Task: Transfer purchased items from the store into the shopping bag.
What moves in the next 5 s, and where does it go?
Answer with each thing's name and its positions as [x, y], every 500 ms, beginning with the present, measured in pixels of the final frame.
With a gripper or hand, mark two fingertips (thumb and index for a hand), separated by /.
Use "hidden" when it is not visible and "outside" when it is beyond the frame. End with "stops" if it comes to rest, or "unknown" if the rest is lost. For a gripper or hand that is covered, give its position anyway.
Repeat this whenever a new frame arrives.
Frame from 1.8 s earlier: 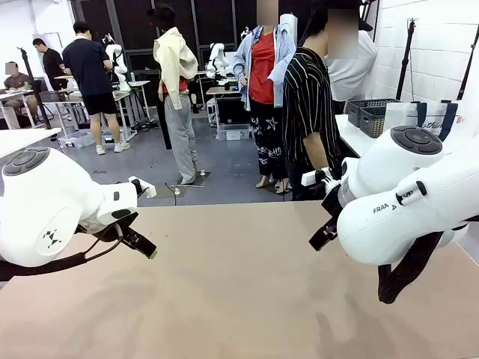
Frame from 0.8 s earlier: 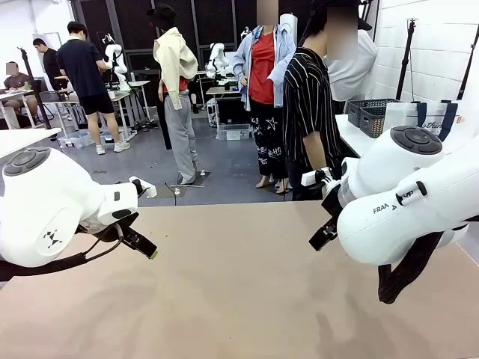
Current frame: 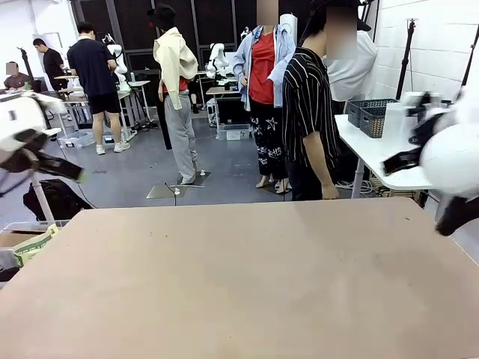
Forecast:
white shopping bag with navy handles: [428, 130] [428, 130] [428, 130] [428, 130] [428, 130] [427, 129] [401, 117] [369, 113] [323, 118] [264, 125] [236, 141]
hand on the left: [338, 200]/[334, 208] [338, 200]/[334, 208] [346, 184]/[342, 192] [359, 163]/[358, 169] [387, 130]/[398, 133] [391, 132]/[400, 135] [361, 121]/[370, 123] [326, 117]/[336, 118] [281, 120]/[290, 122] [233, 124]/[237, 128] [223, 134]/[218, 138]
hand on the right: outside outside outside outside outside outside outside [329, 173]/[333, 177] [313, 180]/[316, 184] [297, 191]/[300, 196] [300, 202]/[304, 208]
robot's left gripper: [85, 180]/[53, 171] outside outside stops
robot's right gripper: [415, 164]/[382, 172] outside/[469, 206] outside/[475, 219] stops

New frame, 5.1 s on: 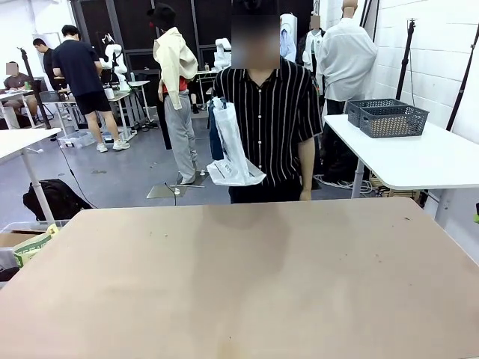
white shopping bag with navy handles: [232, 145] [231, 154] [219, 187] [222, 208] [225, 230] [226, 239] stops
hand on the left: [222, 136]/[216, 141] [228, 142]/[217, 147] outside outside [212, 205]/[207, 212] [210, 205]/[205, 212] [206, 205]/[202, 212] [208, 206]/[204, 213] [228, 205]/[224, 213] [274, 196]/[270, 204] [295, 158]/[298, 164]
hand on the right: [301, 204]/[305, 210] [315, 211]/[320, 217] [306, 211]/[311, 217] [301, 210]/[306, 216] [297, 210]/[301, 216] [293, 209]/[297, 215] [290, 209]/[294, 215] [292, 205]/[297, 211] [295, 194]/[299, 199] [295, 184]/[299, 189] outside
robot's left gripper: outside outside outside outside outside outside outside [47, 159]/[17, 159] [58, 155]/[29, 154] [88, 153]/[63, 154] [159, 137]/[141, 141]
robot's right gripper: outside/[476, 217] outside/[476, 217] outside/[476, 217] outside/[476, 217] outside/[476, 217] outside/[476, 217] outside/[474, 216] [426, 168]/[395, 171] [402, 162]/[373, 168] [389, 160]/[360, 167] [305, 167]/[278, 177]

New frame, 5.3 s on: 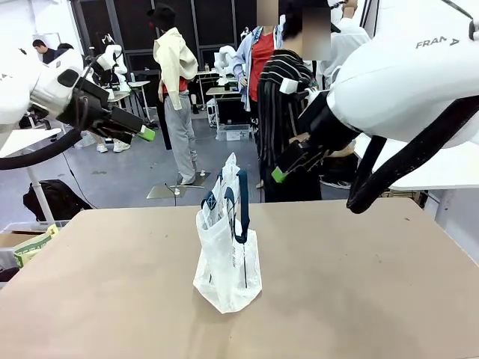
white shopping bag with navy handles: [226, 239] [226, 239] [226, 239] [226, 239] [226, 239] [226, 239] [226, 239] [226, 239] [216, 232] [206, 225] [186, 226]
dark gray plastic basket: hidden hidden [394, 121] [388, 123] [378, 125] [369, 127] [362, 130] [355, 133] [336, 147] [317, 162] [304, 173]
yellow tape measure: hidden hidden hidden hidden hidden hidden hidden hidden hidden [319, 165] [314, 180]
hand on the left: [308, 135]/[314, 140] [353, 122]/[362, 129] [397, 110]/[409, 117] [387, 113]/[403, 119] [379, 118]/[390, 127] outside outside outside outside outside outside
robot's left gripper: [153, 136]/[133, 140] [195, 147]/[175, 151] [216, 157]/[195, 160] [225, 162]/[204, 165] [233, 172]/[213, 174] [233, 173]/[213, 176] [233, 180]/[213, 182] [231, 182]/[219, 183] [223, 183]/[222, 184] [190, 177]/[189, 177] [142, 192]/[142, 192]
robot's right gripper: [304, 167]/[276, 177] [274, 176]/[244, 188] [250, 187]/[220, 194] [247, 186]/[216, 192] [249, 194]/[217, 201] [249, 198]/[215, 204] [249, 200]/[217, 206] [241, 204]/[224, 207] [233, 206]/[232, 206] [236, 201]/[235, 201] [231, 204]/[230, 204]

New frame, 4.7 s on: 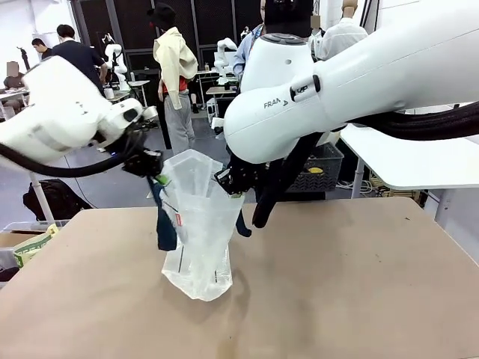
white shopping bag with navy handles: [198, 224] [178, 227] [181, 236] stops
dark gray plastic basket: [308, 168] [302, 177] [299, 190] [303, 202] [308, 214] [310, 219] stops
brown spiral notebook: hidden [291, 173] [284, 187] [287, 199] [290, 212] [291, 217] [291, 217] [291, 217] [291, 217] [287, 215] [278, 169]
black and yellow screwdriver: hidden [296, 185] [291, 205] [295, 219] [299, 232] [301, 238] stops
yellow tape measure: [315, 171] [314, 185] [310, 203] [315, 215] [319, 228] [321, 233] stops
clear tape roll: hidden [314, 172] [306, 185] [309, 198] [312, 210] [314, 215] stops
red-handled tool: hidden hidden [312, 188] [316, 200] [320, 212] [322, 217] stops
hand on the left: outside outside [262, 174]/[261, 192] [263, 187]/[264, 207] [264, 200]/[266, 221] [264, 206]/[267, 227] [264, 206]/[267, 227] [276, 194]/[275, 212] [291, 179]/[284, 193] [317, 198]/[311, 206] [283, 158]/[276, 168]
hand on the right: outside [332, 145]/[337, 162] [324, 153]/[332, 171] [328, 165]/[337, 181] [333, 178]/[343, 192] [335, 182]/[345, 197] [335, 182]/[345, 197] [335, 182]/[347, 200] [335, 182]/[350, 203] stops
robot's left gripper: [169, 182]/[169, 182] [128, 196]/[128, 196] [142, 197]/[142, 197] stops
robot's right gripper: [237, 201]/[236, 201] [229, 205]/[228, 205] [218, 212]/[217, 212] stops

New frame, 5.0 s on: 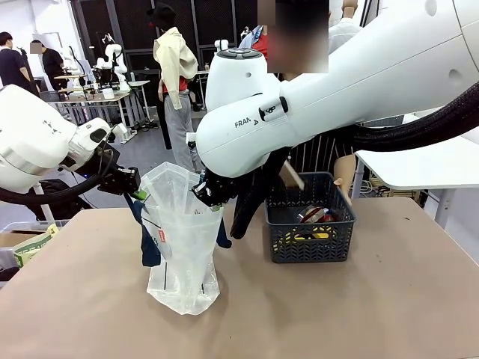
brown spiral notebook: [278, 169] [220, 138] [162, 132] [171, 218] [175, 239] stops
black and yellow screwdriver: [301, 238] [301, 238] [301, 238] [301, 238] [301, 238] [301, 238] [301, 238] [302, 231] [305, 223] [304, 204] hidden
hand on the left: [283, 158]/[276, 168] [224, 118]/[214, 129] [162, 109]/[152, 123] [173, 197]/[163, 206] [185, 191]/[172, 201] [246, 208]/[237, 218] [307, 224]/[303, 235] [315, 223]/[311, 234] [308, 218]/[305, 227] [301, 202]/[298, 212] [244, 151]/[238, 161]

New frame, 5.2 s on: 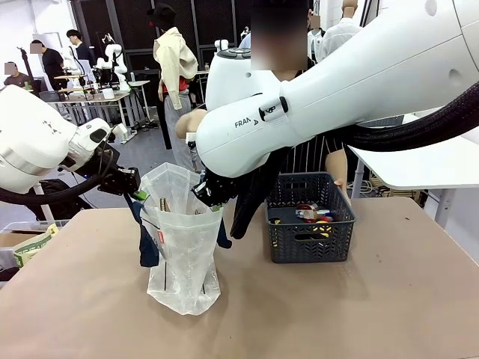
black and yellow screwdriver: hidden [169, 159] [177, 207] hidden hidden hidden hidden hidden hidden hidden hidden
thin white pen: hidden [180, 155] [182, 208] hidden hidden hidden hidden hidden hidden hidden hidden
yellow tape measure: [322, 229] [322, 229] [322, 229] [322, 229] [322, 229] hidden hidden hidden [305, 202] [313, 219] [320, 222]
clear tape roll: [309, 215] [309, 215] [309, 215] [309, 215] [309, 215] hidden hidden hidden [287, 220] stops
hand on the left: [209, 132]/[201, 141] [176, 146]/[165, 155] [183, 197]/[171, 203] [191, 176]/[175, 188] [251, 173]/[244, 183] [325, 222]/[319, 235] [323, 230]/[313, 239] [316, 209]/[309, 218] [314, 196]/[306, 208] [325, 213]/[309, 229] [331, 221]/[318, 237]

